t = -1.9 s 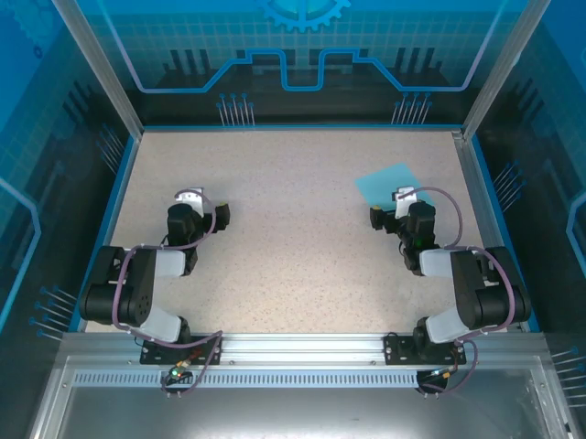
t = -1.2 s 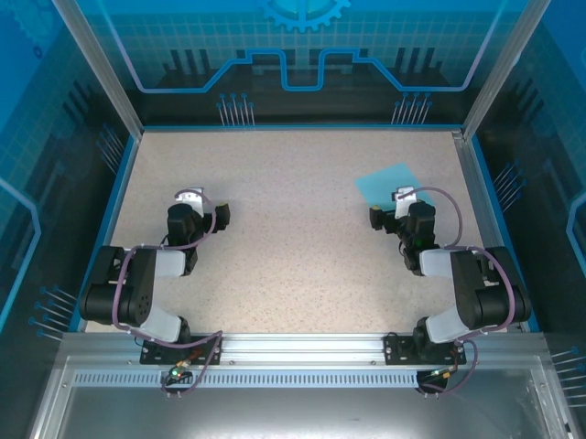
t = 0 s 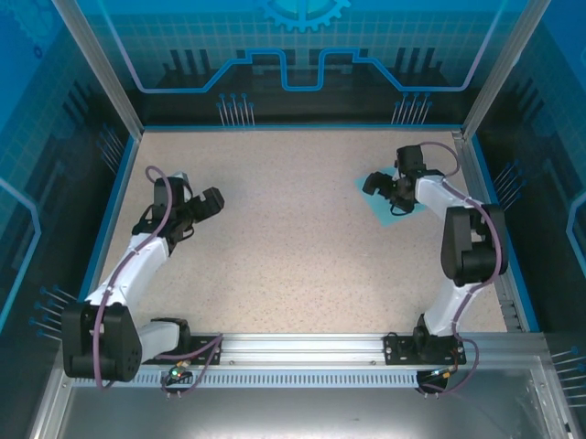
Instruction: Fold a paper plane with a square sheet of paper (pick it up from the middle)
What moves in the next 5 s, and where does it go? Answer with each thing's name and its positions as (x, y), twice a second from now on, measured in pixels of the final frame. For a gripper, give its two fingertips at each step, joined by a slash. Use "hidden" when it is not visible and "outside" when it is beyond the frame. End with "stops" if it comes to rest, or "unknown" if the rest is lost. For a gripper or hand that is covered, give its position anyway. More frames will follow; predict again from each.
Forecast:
light blue square paper: (394, 193) (375, 211) (356, 228) (349, 235) (348, 236) (350, 238) (351, 239) (351, 239) (351, 239) (351, 239) (345, 244)
robot's left gripper: (188, 210)/(216, 197) (193, 213)/(221, 201) (202, 216)/(230, 204) (221, 221)/(249, 211) (232, 220)/(259, 210) (236, 216)/(263, 206) (240, 218)/(265, 206) stops
robot's right gripper: (369, 190)/(395, 203) (362, 201)/(387, 215) (322, 240)/(350, 252) (340, 218)/(369, 230) (348, 228)/(375, 242) (340, 253)/(370, 265) (334, 240)/(366, 236) (332, 242)/(361, 234) (335, 243)/(363, 236) (338, 242)/(359, 237) (336, 244)/(354, 240)

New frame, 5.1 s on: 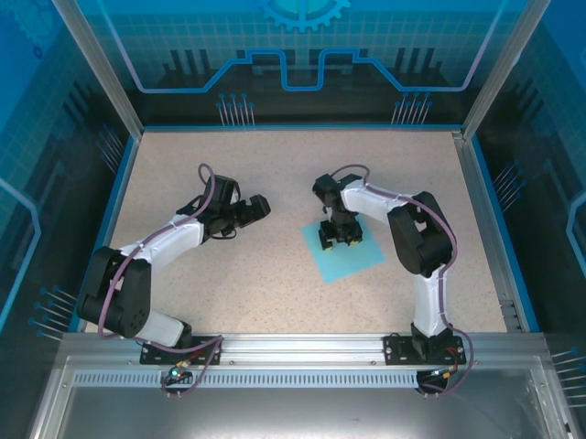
light blue square paper: (343, 245) (337, 251) (337, 251) (337, 251) (337, 251) (338, 250) (339, 249) (337, 251) (337, 251) (333, 251) (303, 237)
robot's left gripper: (240, 222)/(265, 209) (239, 224)/(265, 211) (239, 224)/(265, 211) (239, 224)/(265, 211) (239, 224)/(265, 211) (239, 225)/(264, 212) (239, 225)/(264, 212) (239, 227)/(264, 214) (238, 228)/(264, 215) (238, 229)/(263, 216) (247, 234)/(266, 223)
robot's right gripper: (330, 248)/(348, 245) (317, 250)/(346, 242) (322, 253)/(350, 245) (326, 251)/(348, 246) (328, 250)/(349, 245) (322, 253)/(351, 244) (326, 252)/(349, 245) (323, 250)/(352, 244) (328, 262)/(357, 255) (330, 259)/(346, 256) (303, 244)/(308, 245)

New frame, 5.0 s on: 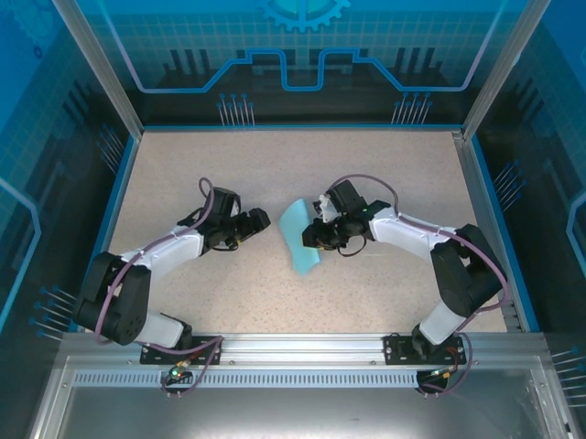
light blue square paper: (303, 237) (310, 243) (314, 244) (320, 243) stops
robot's left gripper: (247, 234)/(266, 223) (274, 242)/(288, 234) (287, 241)/(299, 235) (291, 241)/(303, 235) (293, 240)/(304, 235) (291, 240)/(300, 235) (296, 233)/(304, 228) (297, 233)/(305, 229) (305, 232)/(310, 230) (312, 237)/(315, 235) (310, 242)/(312, 241)
robot's right gripper: (303, 245)/(308, 246) (310, 252)/(321, 254) (317, 251)/(337, 253) (322, 250)/(337, 251) (326, 253)/(340, 253) stops

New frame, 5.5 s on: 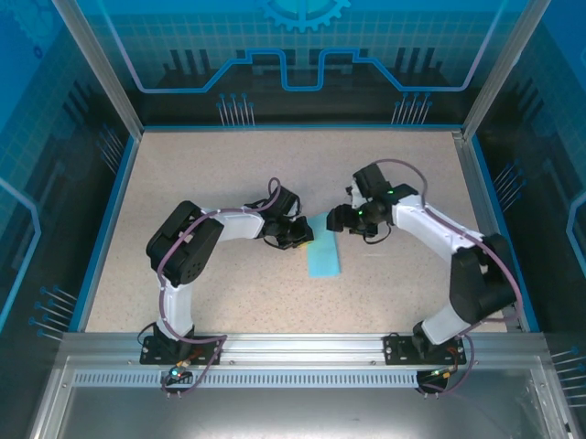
robot's right gripper: (330, 228)/(349, 232) (323, 230)/(331, 231) (320, 236)/(325, 237) (326, 240)/(330, 240) (340, 238)/(344, 239) (320, 235)/(324, 236) (332, 229)/(335, 230) (321, 221)/(324, 221) (323, 224)/(327, 225) (336, 213)/(339, 215) (318, 236)/(322, 237)

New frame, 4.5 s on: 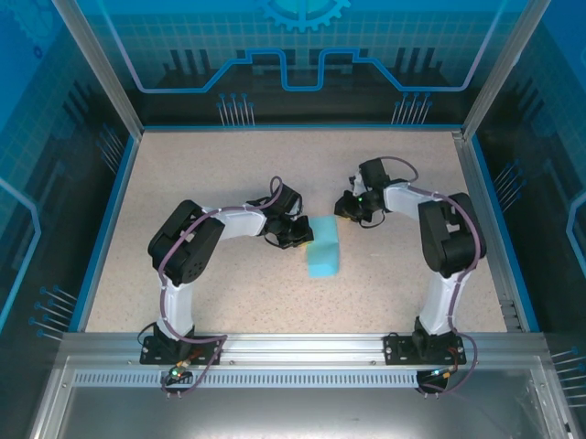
light blue square paper: (322, 246) (322, 246) (324, 246) (324, 246) (324, 247) (324, 247) (326, 248) (321, 247) (309, 242) stops
robot's left gripper: (309, 243)/(310, 242) (309, 243)/(310, 243) (310, 243)/(310, 243) (310, 243)/(311, 243) (311, 243)/(311, 243) (311, 243)/(311, 243) (313, 243)/(315, 242) (303, 237)/(316, 233) (281, 240)/(293, 234) (298, 244)/(303, 241) (312, 247)/(314, 246)
robot's right gripper: (336, 214)/(339, 215) (319, 236)/(322, 237) (321, 252)/(325, 253) (329, 264)/(333, 265) (327, 254)/(330, 255) (336, 273)/(340, 274) (339, 261)/(343, 262) (330, 269)/(334, 270) (307, 260)/(311, 261) (321, 238)/(322, 238) (316, 240)/(316, 240)

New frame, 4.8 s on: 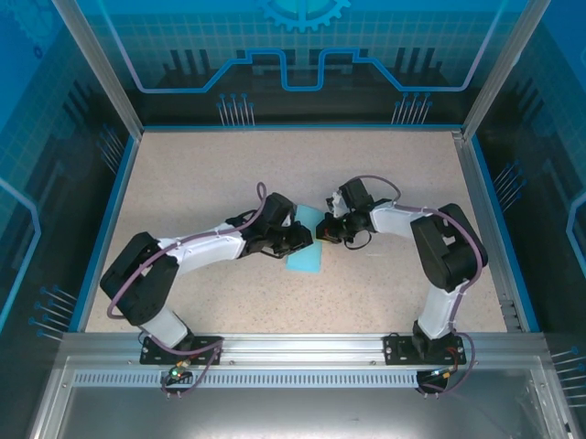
robot's left gripper: (307, 244)/(311, 242) (317, 253)/(317, 252) (319, 255)/(319, 255) (318, 258)/(318, 257) stops
robot's right gripper: (316, 238)/(316, 238) (316, 242)/(316, 242) (316, 240)/(317, 241) (316, 240)/(317, 240) (317, 240)/(318, 240) (320, 225)/(321, 225) (330, 202)/(331, 202) (324, 213)/(325, 214) (322, 218)/(323, 218) (326, 203)/(328, 204) (318, 219)/(320, 220)

